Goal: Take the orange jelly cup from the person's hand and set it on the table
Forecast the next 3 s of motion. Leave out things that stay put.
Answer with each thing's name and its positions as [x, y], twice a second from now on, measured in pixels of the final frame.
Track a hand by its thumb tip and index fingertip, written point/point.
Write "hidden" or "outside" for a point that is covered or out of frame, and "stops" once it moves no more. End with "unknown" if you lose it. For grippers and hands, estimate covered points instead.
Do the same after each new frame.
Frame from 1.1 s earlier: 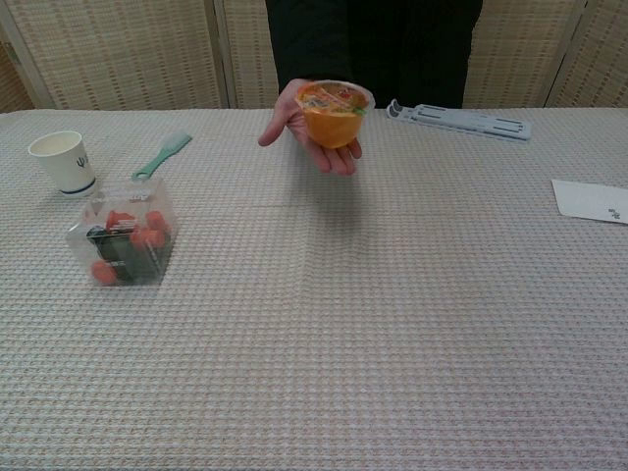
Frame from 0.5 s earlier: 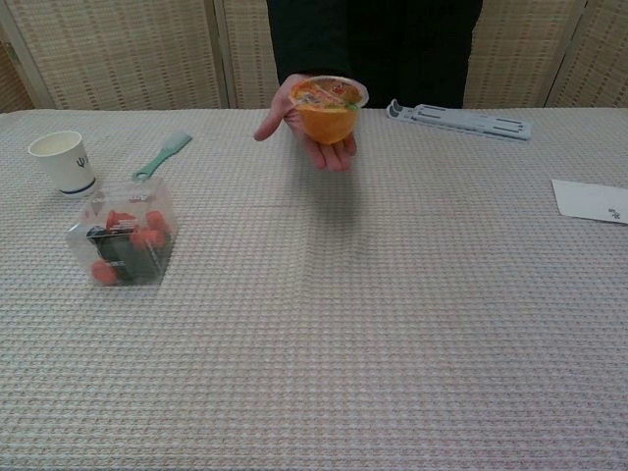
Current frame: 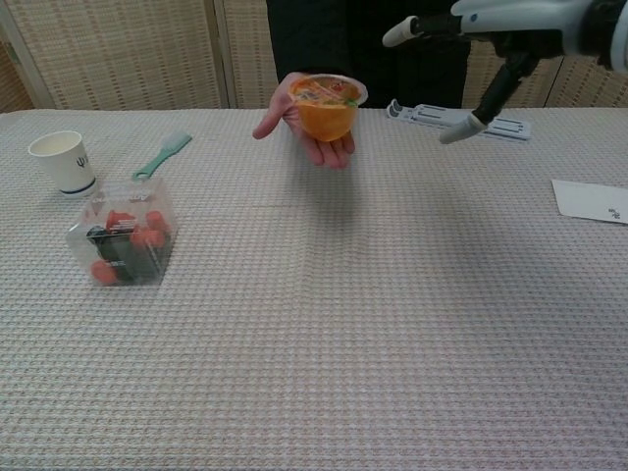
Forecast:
orange jelly cup: [328, 105] [331, 108] [337, 104] [403, 68] [489, 139] [473, 191] [480, 196]
person's hand: [255, 136]/[318, 164] [258, 139]/[321, 166] [263, 141]/[332, 157] [262, 132]/[332, 148] [256, 129]/[324, 146] [251, 125]/[316, 142] [246, 124]/[308, 141]
robot hand: [442, 139]/[385, 42] [318, 138]/[275, 62] [320, 111]/[296, 87] [388, 72]/[359, 48] [477, 147]/[448, 127] [470, 205]/[428, 138] [570, 166]/[526, 77]

